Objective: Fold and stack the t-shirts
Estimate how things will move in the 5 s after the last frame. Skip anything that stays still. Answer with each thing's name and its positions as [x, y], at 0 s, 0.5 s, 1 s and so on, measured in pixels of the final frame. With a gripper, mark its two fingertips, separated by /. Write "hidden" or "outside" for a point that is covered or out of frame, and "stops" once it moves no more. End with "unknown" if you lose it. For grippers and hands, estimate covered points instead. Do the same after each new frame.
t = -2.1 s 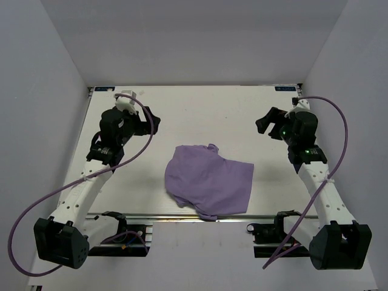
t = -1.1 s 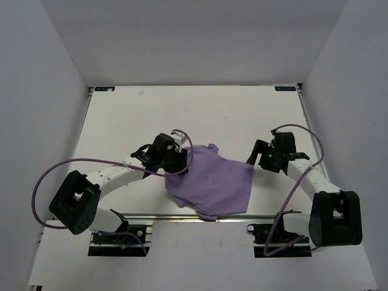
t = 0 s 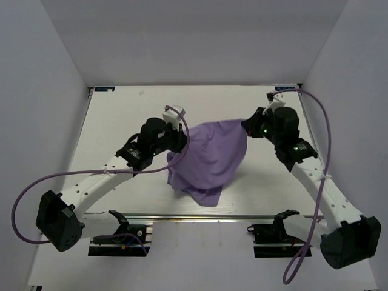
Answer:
purple t-shirt: [206, 158] [214, 101] [211, 107] [211, 138] [208, 150] [206, 154] [206, 154] [206, 154] [205, 153] [196, 140] [190, 119]
robot's left gripper: [189, 139]/[189, 139] [179, 87]/[179, 87] [153, 77]/[153, 77] [178, 99]/[181, 100] [172, 126]/[190, 130] [152, 134]/[172, 134] [136, 181]/[155, 176] [145, 179]/[157, 176] [155, 174]/[155, 174] [141, 120]/[141, 120] [87, 77]/[87, 77]
robot's right gripper: [243, 122]/[243, 122] [273, 57]/[273, 57] [305, 38]/[305, 38] [267, 78]/[267, 78] [242, 113]/[259, 117] [247, 119]/[265, 123] [241, 167]/[258, 171] [235, 191]/[251, 195] [235, 198]/[235, 198] [250, 134]/[250, 134] [315, 81]/[315, 81]

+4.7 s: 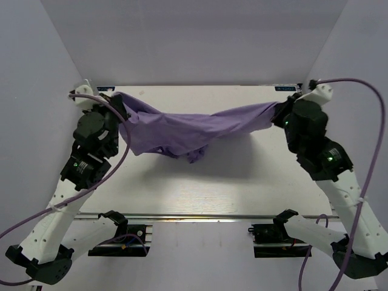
purple t-shirt: [188, 129] [191, 117] [193, 113] [209, 118] [209, 123] [207, 127] [205, 131] [205, 131] [205, 131] [204, 138] [207, 141]
robot's left gripper: [118, 94]/[118, 94] [72, 64]/[72, 64] [48, 48]/[48, 48] [87, 46]/[87, 46] [141, 65]/[141, 65] [146, 73]/[146, 73] [139, 81]/[152, 78] [141, 89]/[157, 86] [161, 122]/[177, 121] [157, 146]/[173, 143] [151, 155]/[169, 152]
robot's right gripper: [278, 105]/[278, 105] [338, 71]/[338, 71] [375, 56]/[375, 56] [357, 39]/[357, 39] [288, 50]/[288, 50] [264, 73]/[264, 73] [246, 75]/[259, 74] [234, 103]/[252, 103] [212, 168]/[228, 166] [221, 157]/[238, 159] [249, 135]/[266, 140]

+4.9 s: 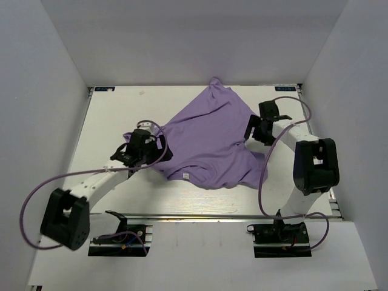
purple t-shirt: [207, 141] [207, 141] [207, 141] [207, 140] [204, 139] [194, 138] [178, 139] [163, 138] [175, 115] [185, 89] [191, 71]
robot's left gripper: [154, 157]/[171, 154] [146, 170]/[164, 165] [150, 173]/[166, 167] [161, 170]/[161, 170] [162, 147]/[162, 147] [138, 94]/[138, 94] [91, 63]/[91, 63] [80, 45]/[80, 45] [97, 35]/[97, 35] [118, 24]/[118, 24] outside
robot's right gripper: [247, 139]/[264, 144] [222, 152]/[238, 146] [214, 188]/[227, 176] [223, 179]/[223, 179] [221, 162]/[221, 162] [233, 117]/[233, 117] [258, 104]/[258, 104] [257, 100]/[257, 100] [243, 56]/[243, 56] [237, 25]/[237, 25] outside

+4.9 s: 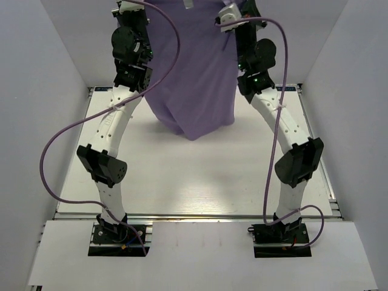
purple t-shirt: [191, 68] [193, 82] [195, 97] [197, 112] [200, 130] [199, 147] [198, 158] [198, 158] [196, 155] [195, 145] [195, 136]
robot's left gripper: outside outside [142, 59]/[142, 59] [143, 92]/[143, 92] [157, 142]/[157, 142] [159, 181]/[159, 181] [149, 181]/[166, 176] [157, 168]/[173, 162] [151, 163]/[167, 154] [147, 117]/[161, 110] [169, 96]/[181, 93]
robot's right gripper: outside outside [253, 59]/[253, 59] [257, 96]/[257, 96] [253, 138]/[253, 138] [251, 184]/[254, 185] [240, 169]/[257, 173] [218, 120]/[234, 119] [210, 117]/[225, 116] [243, 141]/[259, 146] [242, 152]/[258, 158]

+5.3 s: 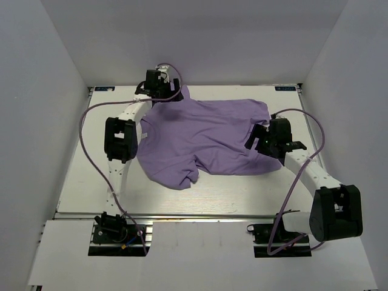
purple t-shirt: [195, 135] [195, 135] [195, 135] [195, 135] [195, 136] [192, 146] [190, 150] stops
robot's left gripper: [169, 99]/[183, 98] [186, 158]/[201, 164] [186, 183]/[197, 188] [186, 184]/[186, 184] [166, 176]/[166, 176] [155, 195]/[161, 197] [161, 180]/[181, 186] [169, 139]/[188, 140] [176, 131]/[193, 132] [174, 128]/[191, 129] [174, 131]/[190, 133]
robot's right gripper: [246, 145]/[263, 151] [255, 149]/[272, 158] [259, 156]/[276, 165] [263, 158]/[280, 167] [267, 164]/[282, 173] [266, 166]/[280, 175] [267, 167]/[279, 174] [273, 172]/[273, 172] [279, 170]/[279, 170] [285, 183]/[288, 186] [263, 164]/[278, 173]

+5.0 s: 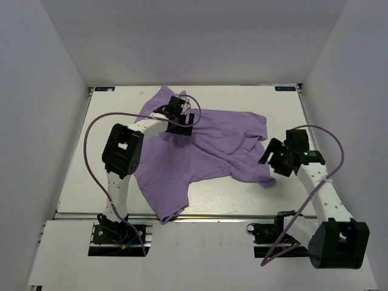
purple t-shirt: [189, 152] [189, 152] [190, 155] [190, 155] [190, 155] [190, 155] [193, 153] [199, 150] [199, 145] stops
robot's left gripper: [173, 132]/[189, 134] [156, 160]/[174, 160] [139, 183]/[158, 179] [147, 127]/[167, 122] [158, 134]/[175, 133] [158, 136]/[175, 135] [158, 136]/[175, 134] [159, 132]/[176, 132] [160, 126]/[177, 124] [159, 127]/[176, 126] [160, 146]/[177, 145]
robot's right gripper: [259, 162]/[274, 170] [246, 164]/[261, 170] [248, 181]/[264, 188] [258, 129]/[276, 136] [264, 113]/[277, 118] [261, 123]/[266, 124] [266, 108]/[266, 108] [274, 81]/[274, 81] [261, 94]/[278, 95] [272, 136]/[290, 143] [265, 160]/[279, 169]

